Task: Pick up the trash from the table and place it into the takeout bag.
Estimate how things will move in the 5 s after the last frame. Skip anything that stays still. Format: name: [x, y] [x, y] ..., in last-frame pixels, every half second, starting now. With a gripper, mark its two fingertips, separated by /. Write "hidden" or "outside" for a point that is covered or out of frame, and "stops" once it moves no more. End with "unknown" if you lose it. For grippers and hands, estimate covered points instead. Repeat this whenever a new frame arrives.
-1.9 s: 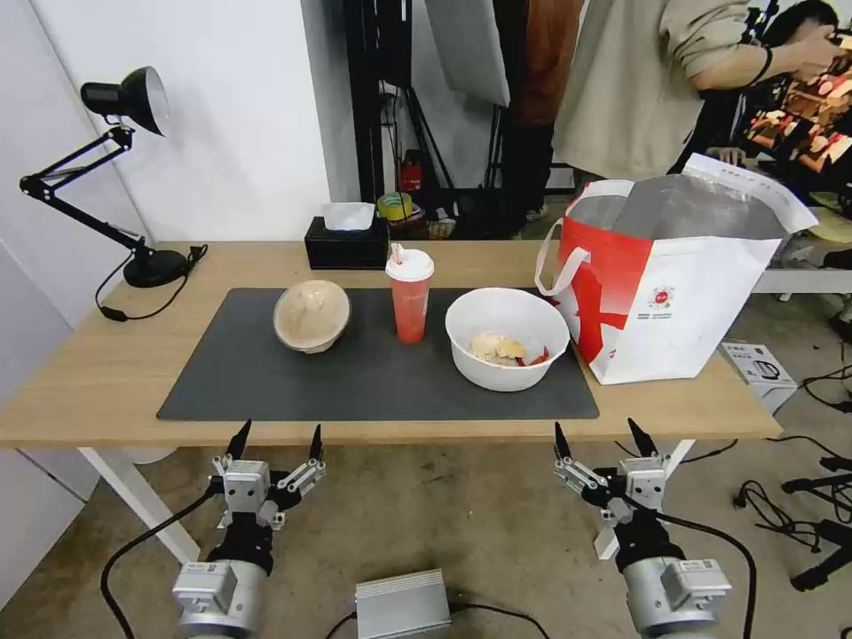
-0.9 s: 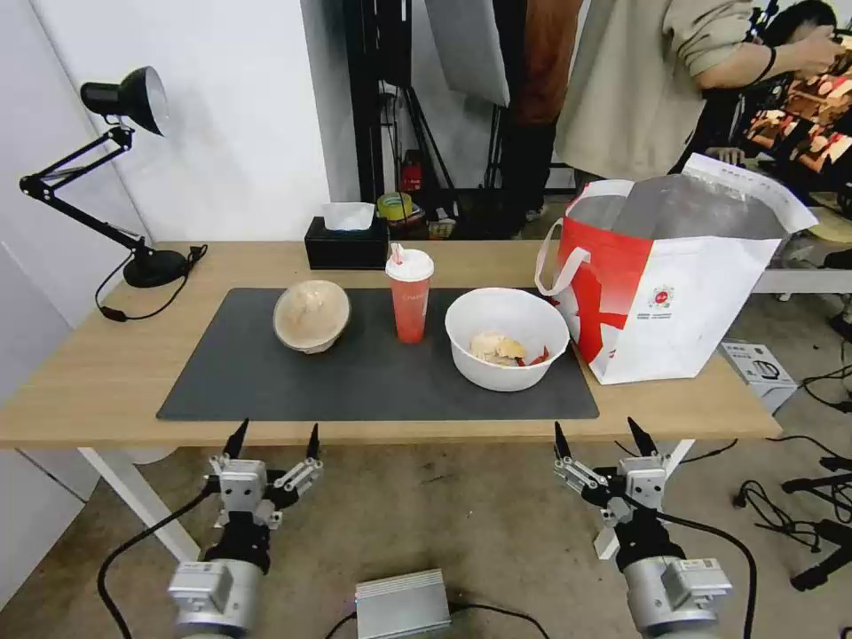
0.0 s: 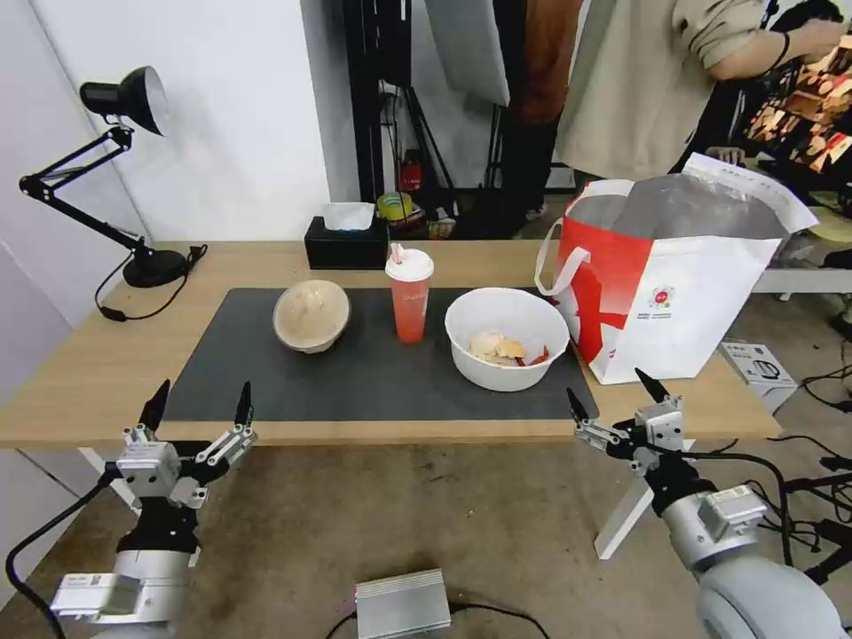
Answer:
robot's left gripper: [166, 386]/[250, 386] [186, 392]/[267, 395] [197, 399]/[275, 403] [201, 402]/[277, 406] [204, 404]/[278, 408] [201, 407]/[274, 411] [199, 411]/[272, 414] [198, 413]/[270, 416] [196, 417]/[268, 420] stops
robot's right gripper: [638, 372]/[570, 391] [624, 336]/[555, 367] [583, 301]/[525, 349] [555, 295]/[504, 345] [532, 290]/[487, 341] [514, 300]/[475, 349] [485, 317]/[456, 364] [466, 335]/[441, 376] [474, 336]/[449, 375] [482, 338]/[455, 376] [473, 347]/[455, 373]

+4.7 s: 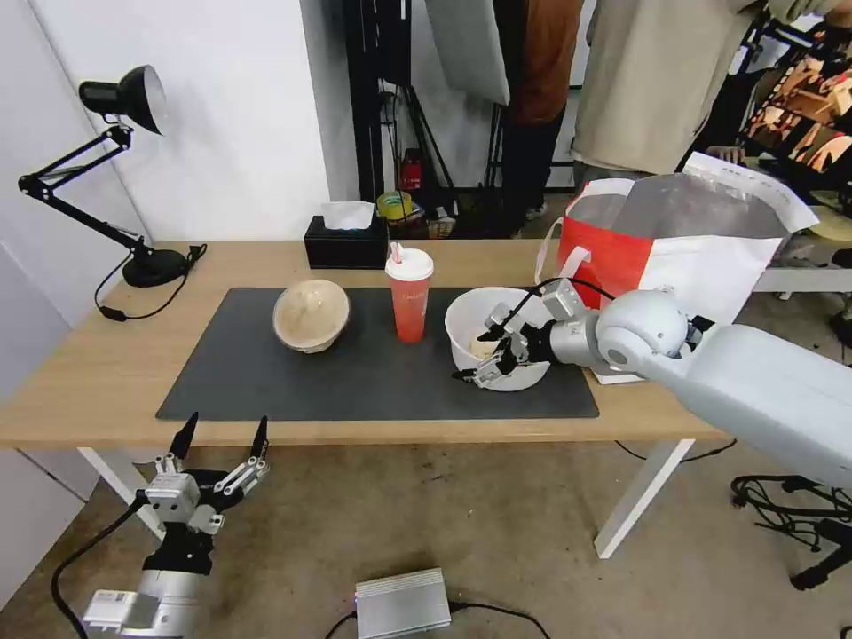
white plastic bowl with food scraps: [506, 338] [505, 338] [495, 338] [495, 339] [494, 339] [491, 337] [489, 326] [498, 276] [552, 219] [622, 184] [662, 163]
robot's left gripper: [194, 419]/[266, 421] [195, 420]/[266, 422] [195, 420]/[267, 422] [195, 419]/[267, 421] [195, 418]/[267, 421] [196, 420]/[269, 423] [191, 421]/[265, 425] [194, 422]/[267, 426] [200, 418]/[274, 424] [209, 415]/[283, 424] [209, 414]/[283, 423]
robot's right gripper: [481, 339]/[455, 376] [469, 353]/[457, 370] [464, 362]/[464, 362] [464, 363]/[464, 363] [467, 353]/[466, 353] [470, 352]/[470, 352] [456, 354]/[455, 354] [460, 309]/[460, 309] [512, 250]/[512, 251] [576, 222]/[576, 222] [623, 188]/[623, 188]

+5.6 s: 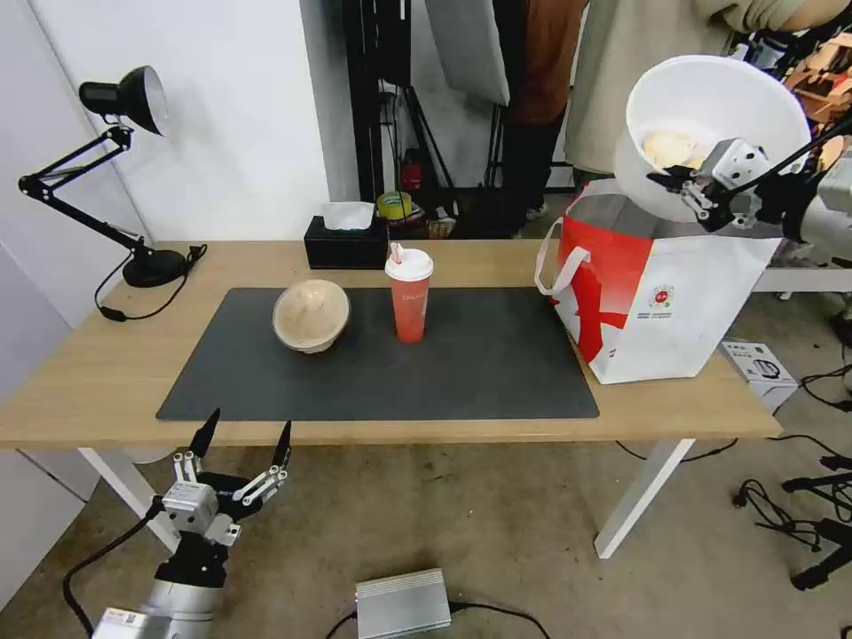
white plastic bowl with food scraps: [711, 138] [733, 137] [733, 149] [720, 164] [717, 171] [712, 177] [677, 213] hidden hidden hidden hidden
robot's right gripper: [652, 175]/[652, 175] [671, 169]/[671, 169] [671, 179]/[671, 180] [660, 195]/[660, 195] [659, 198]/[658, 198] [660, 197]/[660, 197] [672, 180]/[648, 205] [690, 168]/[640, 220] [688, 163]/[636, 217] [687, 167]/[625, 214] [674, 195]/[602, 228]

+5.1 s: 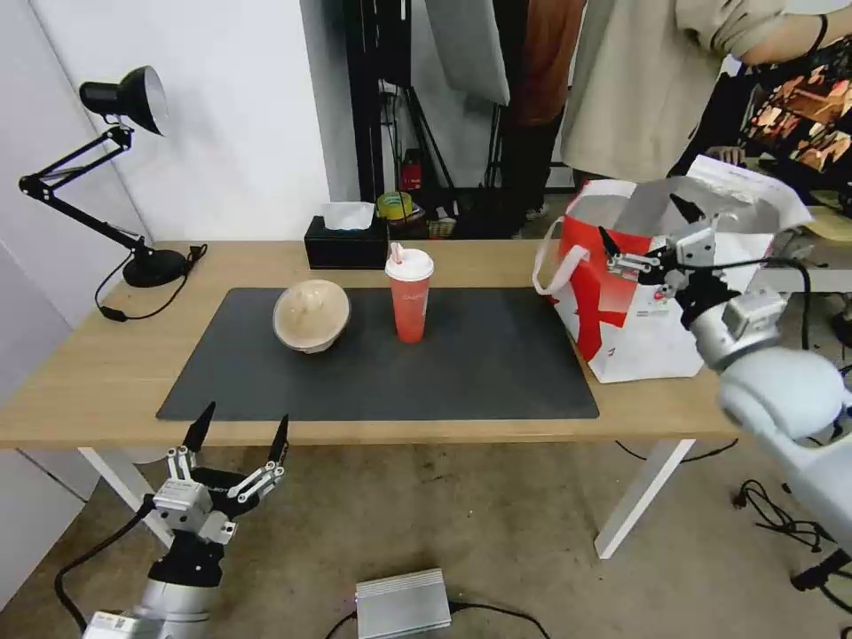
robot's left gripper: [211, 408]/[287, 420] [210, 406]/[287, 418] [209, 407]/[286, 418] [205, 405]/[283, 416] [201, 404]/[280, 413] [197, 401]/[276, 410] [200, 399]/[279, 408] [202, 400]/[280, 410] [197, 404]/[275, 414] [188, 409]/[266, 416] [187, 416]/[265, 422]
robot's right gripper: [673, 199]/[601, 230] [686, 216]/[609, 244] [686, 236]/[605, 264] [673, 287]/[594, 309] [659, 355]/[587, 376] [649, 377]/[580, 394] [654, 381]/[582, 396] [655, 379]/[583, 395] [639, 368]/[568, 387] [584, 344]/[520, 369] [536, 347]/[480, 373]

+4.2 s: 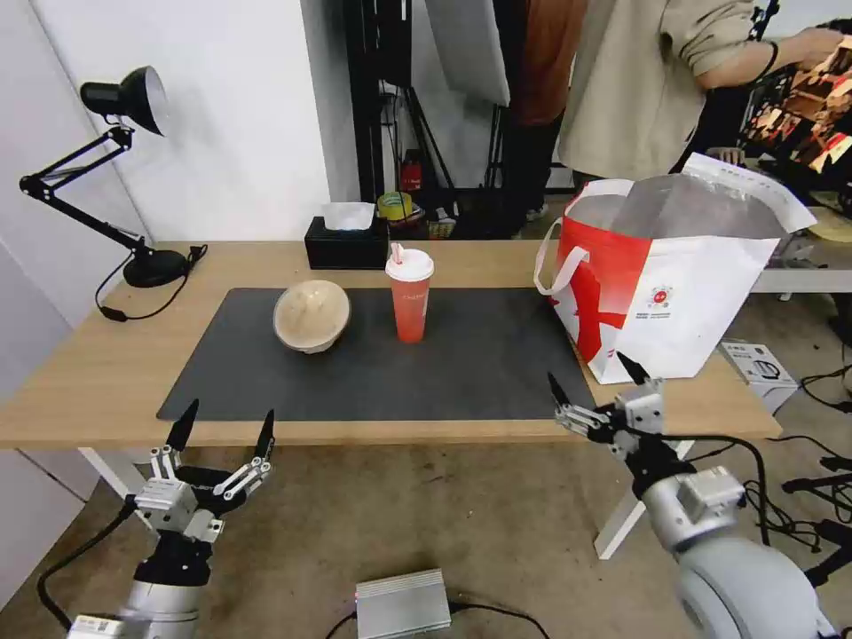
robot's left gripper: [194, 406]/[272, 415] [184, 411]/[263, 417] [190, 423]/[268, 429] [184, 424]/[263, 428] [182, 422]/[260, 427] [182, 426]/[260, 430] [176, 430]/[254, 432] stops
robot's right gripper: [618, 354]/[550, 375] [562, 349]/[502, 375] [518, 333]/[466, 359] [478, 315]/[430, 340] [455, 313]/[409, 337] [444, 307]/[399, 329] [442, 306]/[399, 327] [442, 300]/[399, 320] [439, 298]/[396, 318] [429, 302]/[392, 319] [416, 308]/[403, 314]

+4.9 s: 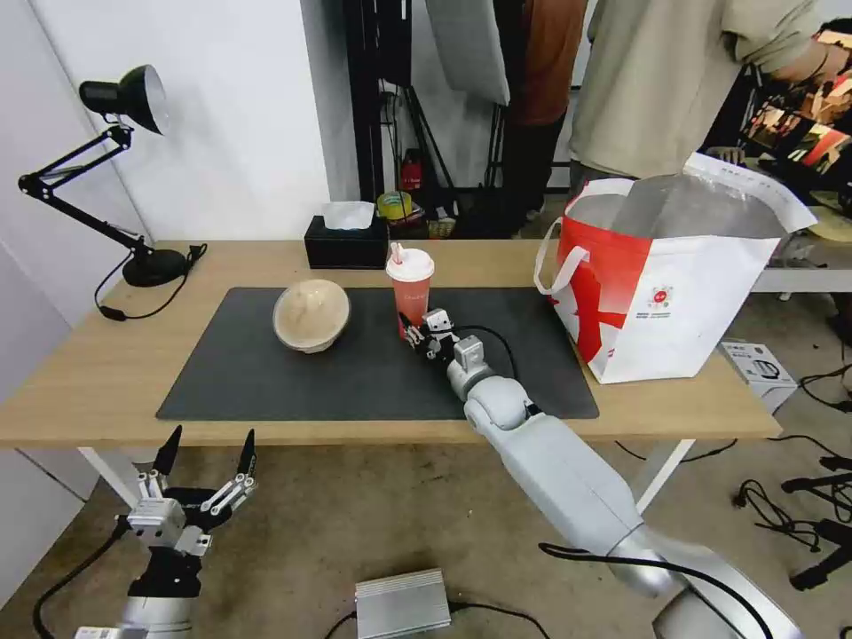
red cup with white lid and straw: [411, 292] [419, 265] [427, 239] [445, 202] [521, 123] [618, 78] [680, 85] [666, 122] [651, 154] [640, 184] [630, 208]
robot's left gripper: [178, 432]/[253, 434] [177, 432]/[252, 434] [174, 430]/[249, 431] [171, 428]/[248, 430] [171, 423]/[248, 427] [174, 409]/[252, 414] [169, 411]/[249, 416] [160, 411]/[241, 415] [154, 412]/[235, 415] [155, 417]/[234, 419] [156, 420]/[235, 422]
robot's right gripper: [419, 307]/[402, 315] [414, 302]/[413, 303] [419, 269]/[417, 270] [441, 228]/[439, 229] [520, 146]/[518, 148] [616, 110]/[613, 112] [703, 109]/[701, 112] [689, 138]/[688, 141] [678, 168]/[678, 170] [667, 193]/[667, 195] [662, 201]/[660, 207]

